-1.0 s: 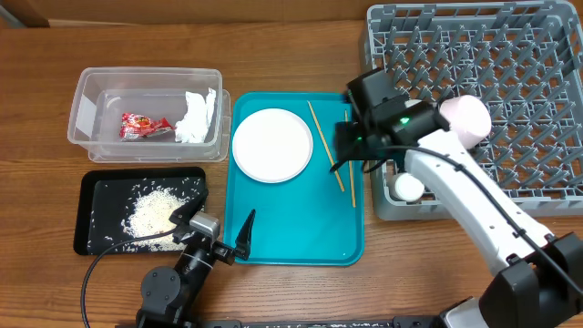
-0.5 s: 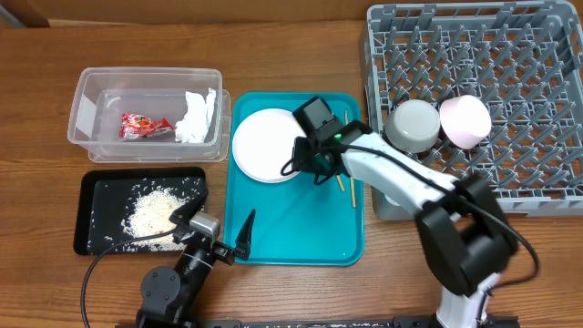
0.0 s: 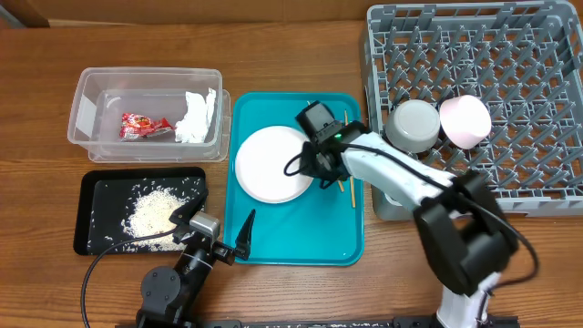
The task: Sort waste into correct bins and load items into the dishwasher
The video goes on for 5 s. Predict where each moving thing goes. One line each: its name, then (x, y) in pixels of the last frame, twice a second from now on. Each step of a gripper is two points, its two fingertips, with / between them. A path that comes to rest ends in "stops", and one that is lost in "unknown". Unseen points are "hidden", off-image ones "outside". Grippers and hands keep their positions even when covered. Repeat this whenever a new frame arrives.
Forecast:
pale pink plate: (275, 164) (366, 55) (446, 18) (455, 38) (447, 56) stops
wooden chopstick: (326, 146) (326, 146) (326, 146) (326, 146) (326, 146) (326, 146) (323, 148) (331, 135) (378, 57) hidden hidden
robot's right gripper: (319, 166)/(319, 166) (426, 71)/(426, 71) (486, 38)/(486, 38) (482, 50)/(493, 50) (405, 78)/(429, 71) (317, 141)/(341, 131) (327, 167)/(331, 166) (330, 155)/(331, 155) (391, 82)/(391, 82) (369, 105)/(394, 101) (332, 157)/(353, 154)

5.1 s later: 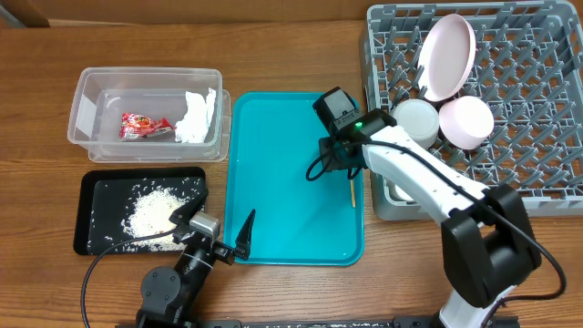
wooden chopstick: (350, 159) (347, 167) (345, 172) hidden hidden hidden hidden hidden hidden hidden hidden
robot's right gripper: (332, 158)/(353, 155) (341, 164)/(350, 163) (346, 158)/(346, 158) (401, 60)/(401, 60) (376, 79)/(403, 74) (330, 135)/(383, 109) (338, 210)/(382, 170) (426, 156)/(492, 136) (431, 187)/(485, 180) (421, 184)/(469, 179) (419, 186)/(466, 182)

